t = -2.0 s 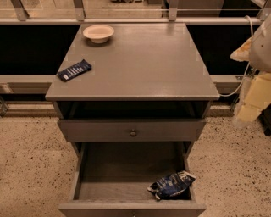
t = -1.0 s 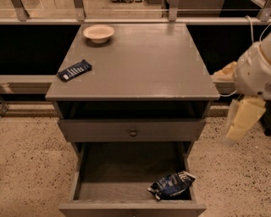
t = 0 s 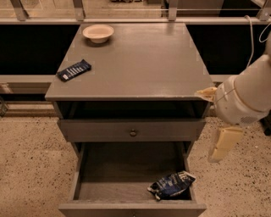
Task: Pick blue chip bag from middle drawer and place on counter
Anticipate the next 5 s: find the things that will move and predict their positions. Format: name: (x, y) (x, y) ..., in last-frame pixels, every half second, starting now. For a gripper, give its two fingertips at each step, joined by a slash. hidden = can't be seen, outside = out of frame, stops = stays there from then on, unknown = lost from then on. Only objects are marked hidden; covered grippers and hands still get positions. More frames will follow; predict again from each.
robot gripper: (195, 94)/(212, 160) (179, 113)/(194, 171) (178, 121)/(194, 176) (175, 130)/(194, 185) (173, 140)/(196, 192) (172, 143)/(196, 194) (172, 148)/(196, 196) (169, 162)/(188, 198) (167, 168)/(185, 200) (164, 168)/(183, 198) (161, 167)/(179, 197)

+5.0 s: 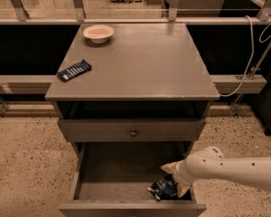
blue chip bag: (169, 187) (169, 187) (169, 187) (169, 187) (169, 185) (175, 175) (191, 157) (202, 138) (214, 118) (220, 97) (216, 78)
robot gripper: (161, 167)/(179, 197) (161, 170)/(178, 198) (161, 173)/(178, 199) (164, 178)/(175, 195) (166, 179)/(173, 189) (175, 168)/(182, 178) (191, 150)/(198, 161) (202, 133)/(210, 144) (214, 112)/(222, 124) (220, 92)/(229, 104) (217, 72)/(226, 84)

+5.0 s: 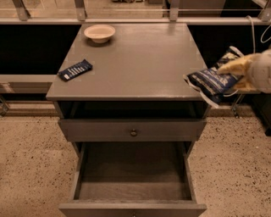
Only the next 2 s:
blue chip bag: (216, 78) (196, 59) (170, 46) (164, 46) (158, 47)
robot gripper: (217, 72)/(226, 84) (196, 52)/(205, 65) (170, 38)/(179, 50) (163, 39)/(172, 50) (156, 39)/(165, 50)

